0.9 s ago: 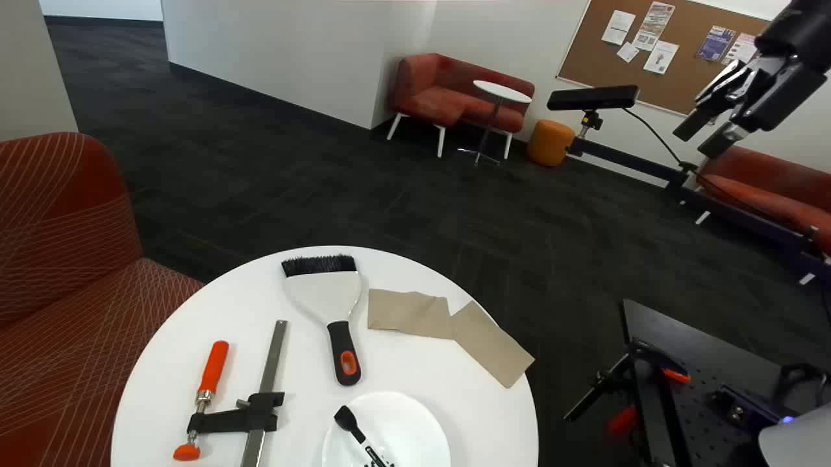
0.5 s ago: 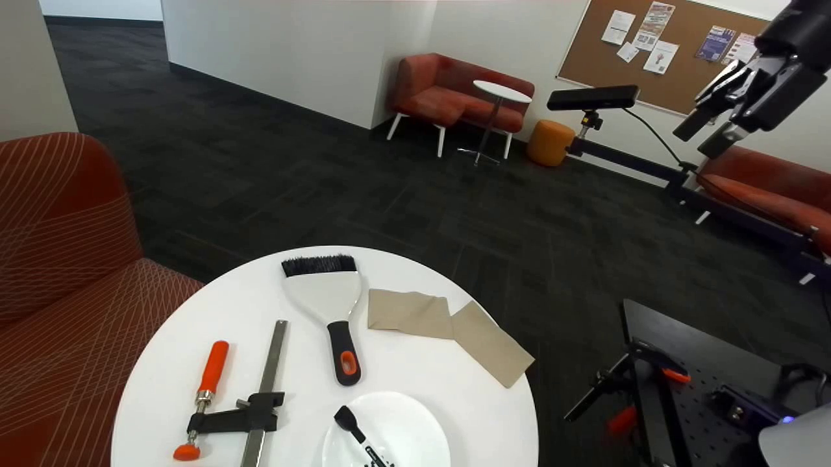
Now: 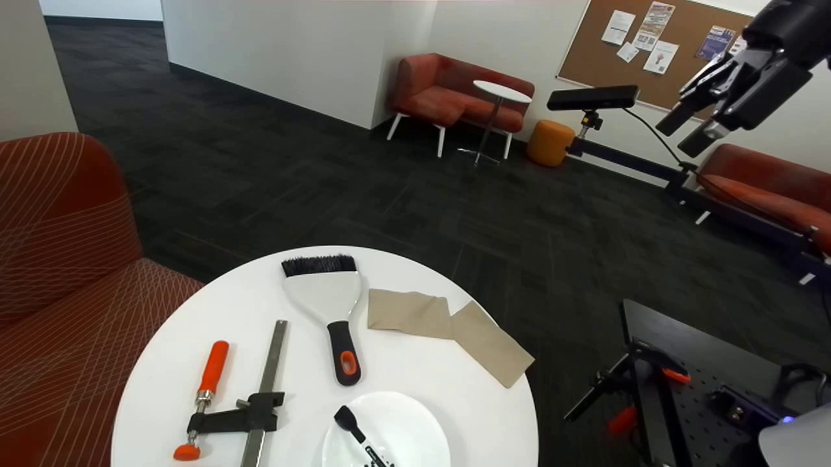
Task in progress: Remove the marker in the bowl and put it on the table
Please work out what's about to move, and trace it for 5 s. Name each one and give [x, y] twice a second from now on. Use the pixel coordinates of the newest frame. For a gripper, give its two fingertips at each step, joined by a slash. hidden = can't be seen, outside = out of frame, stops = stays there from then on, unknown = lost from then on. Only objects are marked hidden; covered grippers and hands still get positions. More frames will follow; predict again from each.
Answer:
gripper: [660, 131]/[682, 150] [605, 168]/[620, 195] [554, 234]/[556, 278] [518, 293]/[513, 353] [512, 299]/[505, 362] [502, 323]/[494, 391] [465, 368]/[447, 445] [422, 397]/outside [391, 421]/[371, 466] [380, 416]/[358, 455] [378, 422]/[358, 458]

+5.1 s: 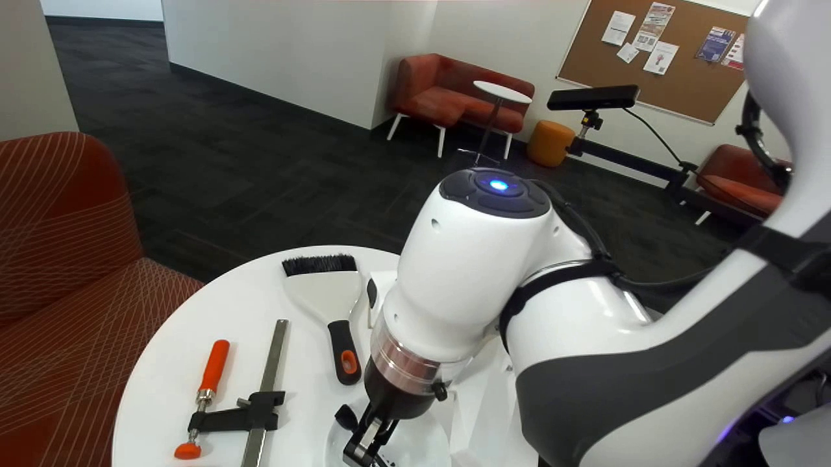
black marker: [365, 442] [367, 441] [369, 437] [407, 380] [434, 318] [454, 330] [462, 348] [469, 367] stops
gripper: [379, 422]/[358, 458] [372, 435]/[362, 454] [368, 439]/[364, 447] [400, 382]/[395, 390] [429, 316]/[424, 321] [452, 327]/[447, 331] [471, 349]/[466, 353] [471, 367]/[466, 370] [471, 366]/[466, 368] [479, 362]/[465, 367] [491, 347]/[452, 360]

